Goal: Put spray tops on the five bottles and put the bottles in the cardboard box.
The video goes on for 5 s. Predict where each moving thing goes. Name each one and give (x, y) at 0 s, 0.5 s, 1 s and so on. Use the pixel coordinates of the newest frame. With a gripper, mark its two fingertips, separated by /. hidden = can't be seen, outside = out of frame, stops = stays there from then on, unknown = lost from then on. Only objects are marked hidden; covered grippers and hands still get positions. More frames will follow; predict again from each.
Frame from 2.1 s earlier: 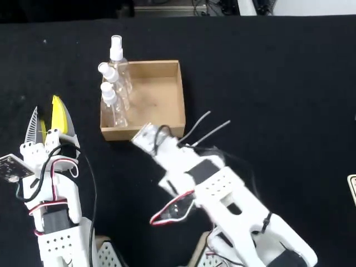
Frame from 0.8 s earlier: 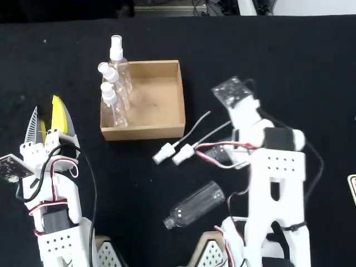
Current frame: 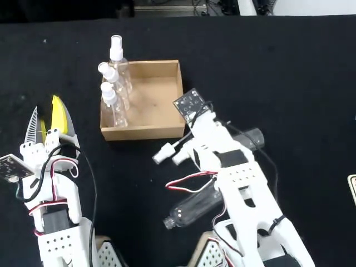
white spray top with straight tube: (199, 144) (199, 144) (193, 150) (176, 173) (173, 180) stops
right gripper: (197, 155)/(210, 147) (197, 152)/(207, 145) (186, 161)/(195, 153) (170, 177)/(179, 169) (172, 169)/(182, 160) (175, 162)/(187, 156) (176, 163)/(188, 156) (169, 165)/(181, 157) stops

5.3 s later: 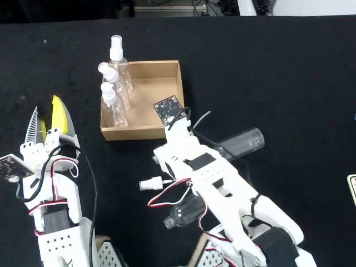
white spray top with curved tube: (180, 140) (179, 139) (169, 148) (166, 153) stops
clear plastic bottle: (236, 145) (236, 145) (236, 145) (236, 145) (236, 145) (236, 145) (243, 144) (258, 142) (281, 148) (303, 154) (301, 156)
right gripper: (169, 165)/(181, 157) (168, 160)/(179, 152) (154, 171)/(163, 162) (166, 176)/(177, 165) (206, 168)/(212, 152) (233, 159)/(231, 138) (243, 154)/(242, 133) (256, 153)/(260, 133) (277, 157)/(286, 140) (296, 161)/(311, 146) (293, 161)/(310, 149)

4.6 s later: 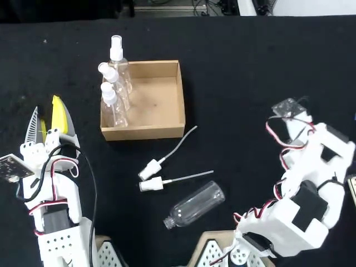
white spray top with curved tube: (166, 155) (166, 155) (166, 155) (166, 155) (166, 155) (166, 155) (166, 155) (166, 155) (169, 157) (167, 156) (170, 134)
clear plastic bottle: (302, 154) (302, 156) (295, 151) (238, 139) (233, 144) (232, 145) (234, 144) stops
left gripper: (37, 106)/(55, 96) (37, 106)/(55, 96) (37, 106)/(55, 96) (43, 107)/(61, 98) (75, 111)/(95, 108) (106, 122)/(126, 127) (138, 158)/(154, 171) (146, 164)/(157, 178) (148, 166)/(157, 178) (148, 166)/(156, 176) (146, 146)/(155, 157)
right gripper: (295, 161)/(310, 146) (294, 159)/(312, 149) (285, 149)/(306, 147) (228, 136)/(250, 137) (223, 144)/(245, 147) (222, 145)/(244, 148) (224, 144)/(246, 148) stops

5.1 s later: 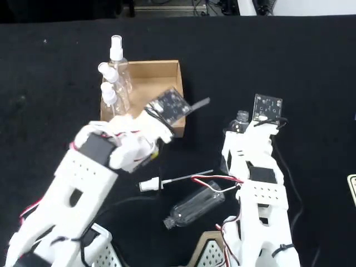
white spray top with curved tube: (170, 129) (123, 63) hidden (27, 147) (32, 150) (38, 152) (42, 154) (42, 155) (34, 151) (31, 151) (31, 155)
left gripper: (146, 141)/(155, 152) (60, 97)/(68, 102) (8, 138)/(14, 138) (20, 169)/(33, 171) (19, 170)/(32, 174) (18, 171)/(30, 178) (18, 172)/(31, 181) (20, 172)/(33, 182) (10, 166)/(21, 176) (3, 156)/(9, 166) (0, 151)/(2, 174)

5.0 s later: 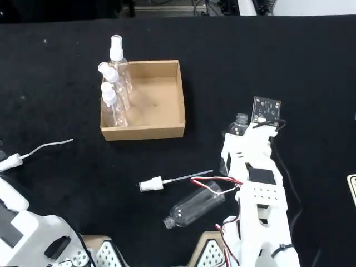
white spray top with curved tube: (31, 155) (31, 155) (31, 155) (31, 155) (32, 159) (34, 179) hidden (19, 189) hidden hidden hidden
left gripper: (0, 151)/(2, 174) (6, 152)/(2, 174) (7, 153)/(5, 173) (8, 155)/(7, 171) (9, 158)/(10, 169) (14, 163)/(8, 172) (4, 172)/(19, 167) (4, 174)/(29, 166) (8, 175)/(35, 167) (12, 175)/(27, 171) (12, 175)/(30, 170)

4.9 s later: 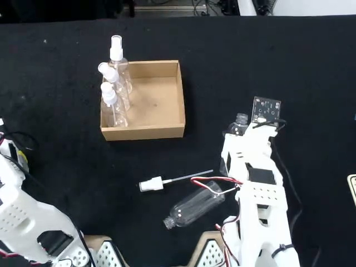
white spray top with curved tube: hidden hidden hidden (13, 170) (19, 117) (62, 94) (105, 71) (156, 77) (159, 75) (159, 75) (166, 72)
clear plastic bottle: (234, 145) (234, 145) (234, 145) (234, 145) (234, 145) (230, 142) (227, 140) (220, 138) (220, 139) (211, 141) (204, 143)
left gripper: (12, 175)/(27, 171) (12, 175)/(43, 166) (17, 174)/(32, 170) (2, 133)/(16, 131) (0, 77)/(11, 75) (45, 58)/(63, 56) (90, 38)/(115, 37) (147, 45)/(170, 47) (151, 42)/(175, 45) (151, 42)/(174, 45) (157, 38)/(181, 42)
right gripper: (223, 145)/(245, 149) (223, 145)/(245, 149) (223, 145)/(245, 149) (223, 145)/(245, 149) (223, 145)/(245, 149) (219, 141)/(242, 144) (215, 136)/(238, 139) (207, 136)/(231, 137) (208, 136)/(232, 137) (199, 139)/(223, 138) (192, 142)/(216, 139)

